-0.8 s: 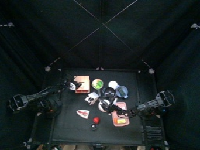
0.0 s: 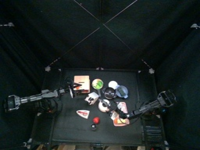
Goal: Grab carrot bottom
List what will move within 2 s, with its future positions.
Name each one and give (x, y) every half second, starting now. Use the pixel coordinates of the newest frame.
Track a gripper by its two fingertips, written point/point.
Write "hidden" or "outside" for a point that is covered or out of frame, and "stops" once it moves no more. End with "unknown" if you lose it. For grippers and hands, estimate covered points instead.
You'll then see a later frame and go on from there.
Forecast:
left gripper: (82, 85)/(81, 85) (84, 95)/(83, 100) (85, 101)/(84, 108) stops
right gripper: (107, 108)/(111, 103) (111, 112)/(115, 108) (113, 116)/(118, 112) (113, 117)/(118, 113) (114, 118)/(118, 115)

